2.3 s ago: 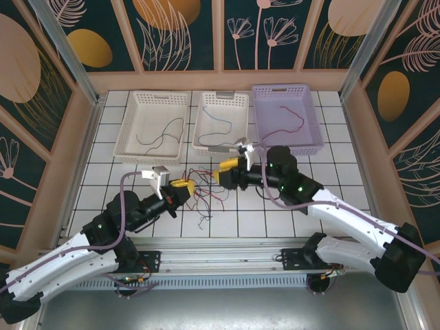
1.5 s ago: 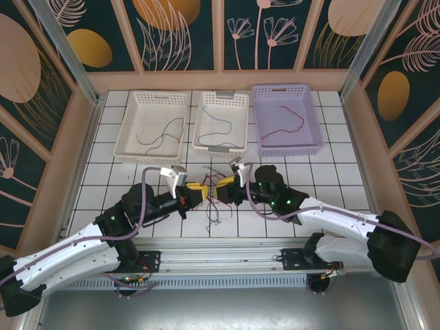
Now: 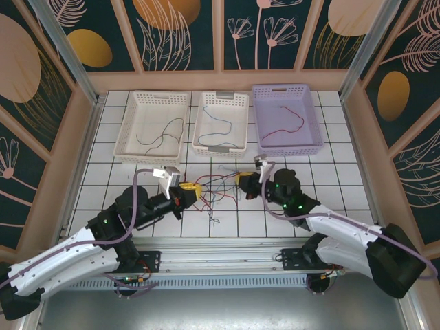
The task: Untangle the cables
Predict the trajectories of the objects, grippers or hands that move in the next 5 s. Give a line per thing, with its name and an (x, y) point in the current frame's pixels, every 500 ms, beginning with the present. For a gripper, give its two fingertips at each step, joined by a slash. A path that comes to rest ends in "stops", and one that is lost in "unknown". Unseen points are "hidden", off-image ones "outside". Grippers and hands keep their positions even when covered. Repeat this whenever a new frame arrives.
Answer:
black cable: (219, 192) (236, 172) (252, 166) (266, 171) (277, 175) (274, 185) (263, 187) (255, 185) (249, 180) (246, 179) (245, 177)
black cable: (208, 194) (197, 189) (182, 181) (182, 181) (182, 183) (196, 195) (196, 197) (195, 199) stops
red cable: (210, 188) (195, 179) (180, 171) (177, 171) (165, 173) (190, 184) (201, 193) (206, 196) stops
red cable: (199, 196) (183, 195) (165, 192) (158, 190) (156, 191) (164, 197) (167, 198) stops
blue cable: (228, 181) (249, 177) (262, 172) (276, 171) (295, 173) (277, 174) (261, 179) (251, 177) (247, 172) stops
robot's left gripper: (200, 187)/(200, 187) (186, 176)/(186, 176) (155, 169)/(155, 169) (157, 171)/(157, 171) (156, 173)/(156, 173) (187, 181)/(188, 181) (208, 173)/(219, 177) (230, 173)/(238, 181) (239, 188)/(245, 197) (248, 189)/(255, 199) (247, 189)/(256, 198)
robot's right gripper: (237, 176)/(237, 176) (271, 172)/(271, 172) (283, 169)/(283, 169) (298, 166)/(298, 166) (314, 165)/(314, 165) (284, 157)/(284, 157) (260, 161)/(260, 161) (245, 160)/(245, 160) (239, 153)/(239, 153) stops

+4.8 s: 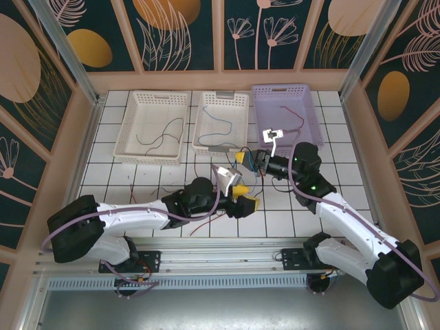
black cable: (245, 179) (245, 174) (239, 179) (210, 188) (196, 183) (195, 182) (193, 182) (164, 175) (126, 161) (112, 157) (123, 149)
black cable: (192, 199) (192, 199) (192, 200) (193, 201) (192, 199) (192, 199) (194, 198) (208, 183) (238, 179) (256, 183) (260, 184)
red cable: (206, 197) (206, 197) (206, 197) (206, 199) (204, 202) (204, 202) (204, 202) (201, 197) (214, 196) (231, 193) (237, 191)
red cable: (168, 199) (168, 199) (168, 199) (168, 199) (169, 197) (169, 197) (169, 197) (171, 200) (195, 197) (217, 194) (223, 193)
blue cable: (245, 171) (245, 172) (246, 175) (237, 192) (231, 186) (231, 186) (233, 185) (229, 189) (222, 192) (218, 190) (217, 188)
robot's left gripper: (249, 190)/(259, 201) (246, 190)/(249, 193) (238, 190)/(238, 190) (224, 188)/(224, 188) (204, 174)/(204, 174) (203, 173)/(203, 173) (202, 173)/(202, 173) (167, 160)/(167, 160) (129, 148)/(129, 148) (112, 135)/(112, 135) (135, 131)/(135, 131)
robot's right gripper: (237, 155)/(237, 155) (238, 156)/(238, 156) (243, 157)/(243, 157) (246, 159)/(250, 160) (229, 187)/(235, 182) (213, 204)/(221, 194) (209, 194)/(212, 191) (250, 166)/(250, 166) (286, 160)/(286, 160) (306, 163)/(306, 163) (298, 154)/(298, 154)

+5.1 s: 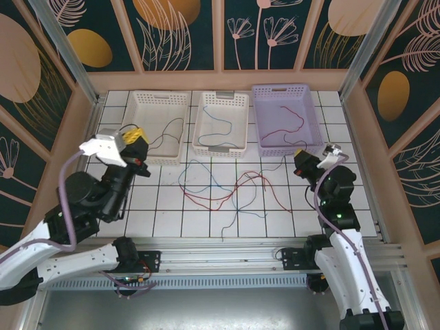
black cable: (126, 146) (144, 126) (146, 125) (153, 132) (157, 134) (159, 134) stops
black cable: (261, 183) (258, 181) (258, 181) (258, 183) (258, 183) (258, 180) (257, 176) (252, 166) (249, 163) (249, 157) (250, 150)
red cable: (237, 191) (236, 190) (239, 192) (239, 194) (240, 195) (240, 195) (241, 194) (235, 186) (235, 185) (229, 181) (222, 174)
red cable: (223, 193) (225, 193) (228, 196) (230, 196) (231, 197) (231, 197) (232, 196) (229, 189) (230, 189) (225, 185) (219, 181)
blue cable: (217, 188) (218, 187) (220, 185) (223, 182) stops
robot's left gripper: (142, 129)/(142, 129) (155, 107)/(155, 107) (155, 97)/(155, 97) (161, 105)/(161, 105) (163, 104)/(163, 104) (155, 103)/(172, 99) (154, 100)/(175, 95) (206, 174)/(223, 182) (219, 188)/(235, 199) (232, 185)/(240, 191) (224, 189)/(224, 189)
robot's right gripper: (298, 150)/(298, 150) (285, 139)/(285, 139) (284, 140)/(284, 140) (280, 144)/(280, 144) (278, 146)/(278, 146) (275, 144)/(275, 144) (269, 132)/(269, 132) (267, 121)/(267, 121) (262, 120)/(262, 120) (260, 119)/(260, 119) (284, 100)/(284, 100)

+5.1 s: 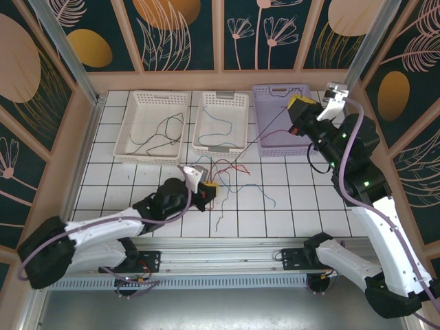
black cable: (250, 148) (297, 136) (319, 119) (288, 105) (246, 93) (209, 83) (190, 87) (178, 91) (173, 100) (168, 123) (167, 131)
red cable: (220, 173) (186, 169) (168, 160) (157, 156) (147, 154) (138, 153) stops
red cable: (217, 180) (181, 178) (161, 174) (150, 172) (140, 170) (132, 168) stops
robot's left gripper: (218, 186)/(218, 186) (186, 178)/(186, 178) (169, 173)/(170, 173) (151, 156)/(151, 156) (135, 165)/(135, 165) stops
robot's right gripper: (293, 97)/(293, 97) (341, 86)/(341, 86) (328, 76)/(328, 76) (273, 40)/(273, 40) (223, 23)/(223, 23) (205, 21)/(205, 21) (184, 19)/(184, 19) (170, 24)/(170, 24) (163, 35)/(163, 35) (152, 70)/(152, 70) (156, 100)/(156, 100)

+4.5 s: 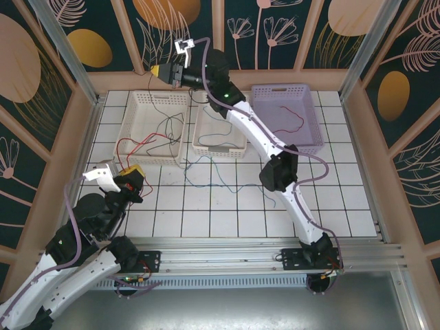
black cable: (168, 123) (167, 131) (167, 139) (167, 145) (167, 145) (167, 145) (167, 145) (167, 144) (164, 138) (157, 126) (154, 139)
red cable: (139, 153) (140, 153) (140, 153) (138, 153) (128, 153) (128, 153) (128, 153) (128, 153) (128, 154) (130, 154) (133, 153)
red cable: (133, 168) (133, 168) (134, 168) (132, 169) (122, 171) (122, 171) (122, 171) (122, 171) (122, 171) (124, 171) (126, 169)
robot's left gripper: (138, 166)/(138, 166) (138, 166)/(138, 166) (140, 166)/(140, 166) (138, 166)/(139, 166) (127, 166)/(128, 166) (127, 166)/(127, 166) (127, 166)/(127, 166) (127, 166)/(127, 166) (127, 166)/(128, 166) (129, 166)/(129, 166) (132, 166)/(132, 166)
robot's right gripper: (152, 69)/(152, 69) (156, 100)/(156, 100) (163, 108)/(172, 107) (161, 120)/(171, 115) (171, 184)/(179, 174) (166, 189)/(174, 177) (165, 180)/(174, 168) (170, 172)/(170, 171) (164, 162)/(164, 162) (148, 118)/(148, 118) (151, 130)/(160, 125)

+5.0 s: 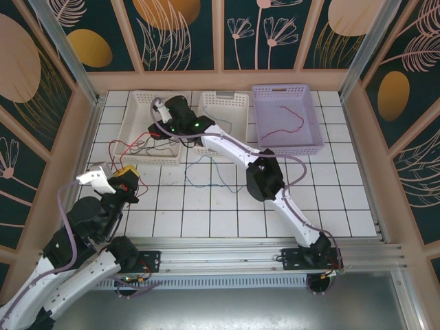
red cable: (133, 153) (167, 156) (210, 148) (222, 151) (223, 151) (227, 148) (231, 146) (238, 143) (257, 137) (277, 131) (301, 104)
red cable: (126, 169) (159, 171) (201, 164) (214, 167) (215, 167) (216, 170) (217, 173) (217, 175) (213, 173) (209, 171) (200, 177)
robot's left gripper: (132, 166)/(132, 166) (166, 163)/(166, 163) (207, 155)/(207, 155) (221, 160)/(221, 160) (221, 158)/(221, 158) (220, 158)/(221, 158) (221, 158)/(221, 158) (219, 158)/(222, 158) (218, 158)/(218, 158) (208, 158)/(208, 158) (197, 167)/(197, 167)
robot's right gripper: (151, 130)/(160, 125) (196, 119)/(206, 113) (232, 181)/(239, 173) (227, 186)/(234, 179) (226, 183)/(228, 181) (230, 179)/(230, 179) (233, 177)/(233, 177) (234, 175)/(234, 175) (247, 165)/(247, 165) (267, 159)/(267, 159) (295, 129)/(295, 129)

